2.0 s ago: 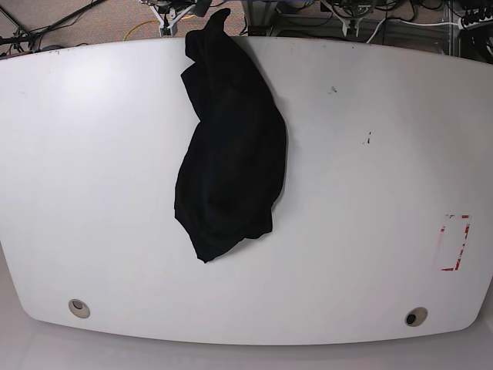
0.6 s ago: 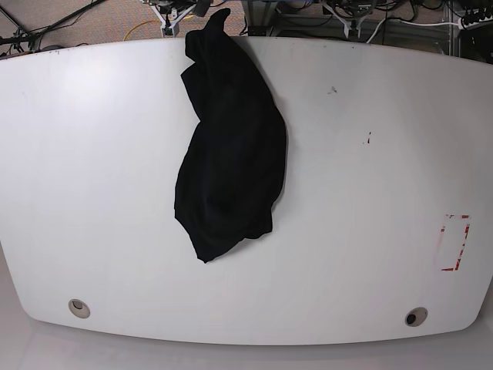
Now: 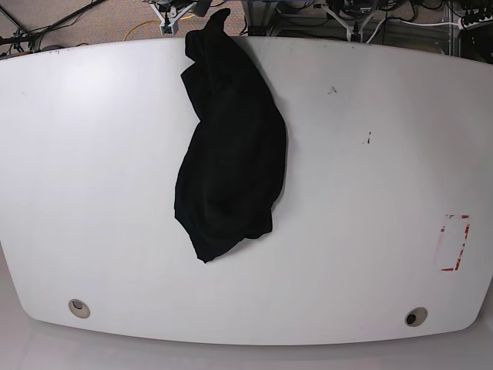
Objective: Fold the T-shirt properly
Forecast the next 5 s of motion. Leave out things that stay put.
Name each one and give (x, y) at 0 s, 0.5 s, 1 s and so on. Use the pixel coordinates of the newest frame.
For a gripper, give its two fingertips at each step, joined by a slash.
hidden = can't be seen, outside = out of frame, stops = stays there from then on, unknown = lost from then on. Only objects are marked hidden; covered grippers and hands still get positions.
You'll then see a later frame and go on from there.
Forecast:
robot's left gripper: (353, 16)/(338, 16) (354, 17)/(336, 17) (353, 12)/(336, 11) (353, 10)/(335, 9) (354, 3)/(336, 1) outside (401, 8)/(380, 3) (425, 41)/(400, 36) (433, 58)/(396, 54) (433, 59)/(396, 56) (431, 67)/(394, 66)
robot's right gripper: (193, 11)/(183, 10) (193, 7)/(183, 6) (195, 11)/(185, 10) (197, 15)/(187, 14) outside outside outside (158, 13)/(145, 12) (147, 74)/(134, 75) (156, 126)/(131, 130) (158, 176)/(134, 180)

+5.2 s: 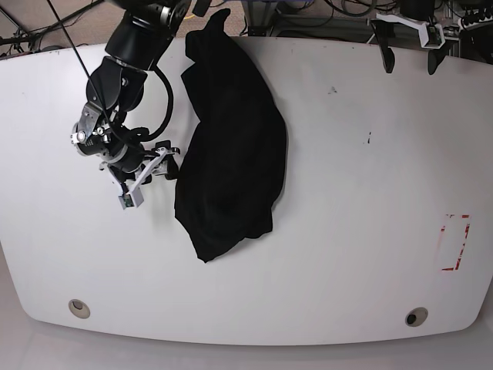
black T-shirt: (230, 150) (234, 151) (235, 154) (233, 156) (221, 165) (214, 179) (201, 202) (181, 236) (173, 255) (168, 261) (164, 264)
robot's left gripper: (432, 73)/(395, 71) (434, 83)/(396, 82) (431, 86)/(394, 84) (432, 99)/(395, 98) (404, 107)/(366, 102) (318, 139)/(283, 121) (283, 156)/(250, 134) (263, 154)/(233, 132) (236, 149)/(210, 123) (197, 145)/(178, 116) (191, 141)/(191, 140)
robot's right gripper: (170, 181)/(147, 184) (204, 193)/(183, 196) (203, 201)/(199, 201) (177, 220)/(176, 220) (157, 255)/(156, 255) (146, 306)/(145, 306) (136, 363)/(135, 363) outside outside outside outside

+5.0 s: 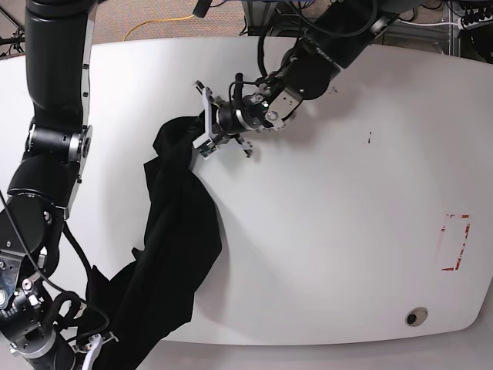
black T-shirt: (164, 264) (185, 272) (219, 291) (245, 312) (245, 286) (237, 235) (241, 194) (256, 173) (265, 170) stops
robot's left gripper: (191, 141)/(191, 140) (270, 204)/(269, 204) (366, 289)/(365, 289) outside (434, 323)/(433, 323) (405, 229)/(404, 229) (393, 149)/(392, 149) (419, 134)/(419, 134) (430, 142)/(429, 141) stops
robot's right gripper: outside outside outside outside (64, 348)/(63, 348) (78, 260)/(77, 260) (84, 168)/(84, 168) (104, 157)/(101, 158) (107, 150)/(81, 147) (126, 107)/(103, 104) (145, 108)/(128, 106)

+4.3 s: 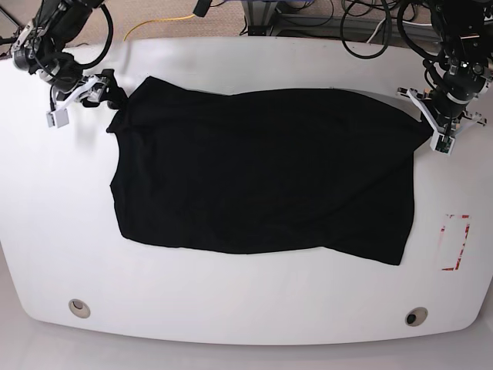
black T-shirt: (265, 170) (265, 169) (265, 168) (263, 156) (265, 146) (259, 191) (254, 238) (271, 305) (283, 335) (257, 314) (234, 236)
robot's left gripper: (429, 142)/(428, 142) (429, 142)/(428, 142) (429, 142)/(428, 142) (439, 139)/(439, 139) (436, 147)/(435, 146) (432, 230)/(431, 230) (439, 303)/(438, 303) outside outside (452, 346)/(452, 346) (403, 235)/(402, 235)
robot's right gripper: (120, 111)/(97, 109) (145, 110)/(124, 108) (139, 95)/(139, 94) (134, 69)/(133, 69) (130, 86)/(129, 86) (104, 176)/(103, 176) (94, 262)/(93, 262) (77, 365)/(76, 365) outside (65, 343)/(64, 343) (79, 223)/(78, 223)

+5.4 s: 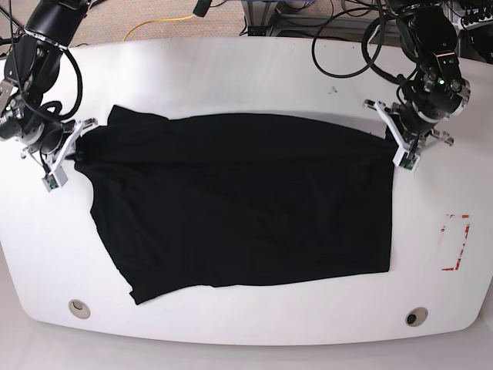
black T-shirt: (236, 200) (248, 168) (253, 165) (250, 176) (250, 177) (250, 177) (250, 177) (251, 179) (256, 185) (260, 185) (261, 184)
robot's left gripper: (391, 152)/(390, 152) (420, 107)/(419, 107) (423, 129)/(423, 129) (422, 170)/(421, 170) (413, 170)/(407, 167) (420, 175)/(394, 162) (443, 172)/(417, 163) (425, 177)/(399, 168) (424, 160)/(398, 153) (429, 159)/(404, 152) (436, 161)/(410, 154)
robot's right gripper: (86, 159)/(85, 159) (102, 104)/(102, 104) (107, 102)/(107, 102) (107, 133)/(106, 133) (117, 147)/(97, 147) (128, 99)/(101, 100) (157, 102)/(131, 103) (148, 102)/(147, 102) (142, 131)/(142, 131) (131, 177)/(131, 177) (113, 167)/(84, 172)

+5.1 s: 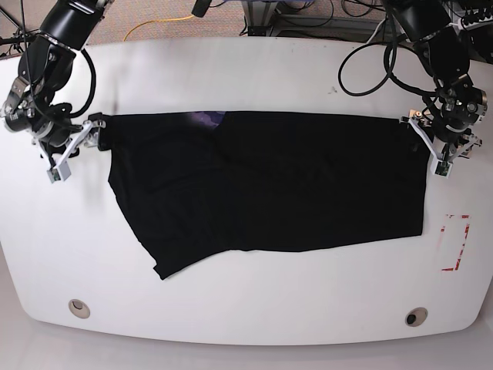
black T-shirt: (261, 184) (261, 184) (260, 181) (262, 160) (264, 146) (266, 131) (267, 119) stops
robot's left gripper: (441, 163)/(415, 156) (431, 163)/(405, 155) (426, 160)/(405, 155) (420, 120)/(417, 119) (427, 90)/(415, 85) (445, 126)/(415, 112) (469, 177)/(437, 168) (462, 181)/(432, 175) (461, 184)/(432, 181) (458, 194)/(432, 197) (430, 195)/(425, 195)
robot's right gripper: (108, 154)/(80, 159) (122, 134)/(93, 138) (123, 132)/(114, 133) (114, 105)/(112, 105) (115, 69)/(110, 70) (107, 111)/(73, 118) (127, 179)/(96, 184) (151, 200)/(123, 202) (180, 208)/(154, 210) (175, 205)/(174, 205) (169, 210)/(169, 210)

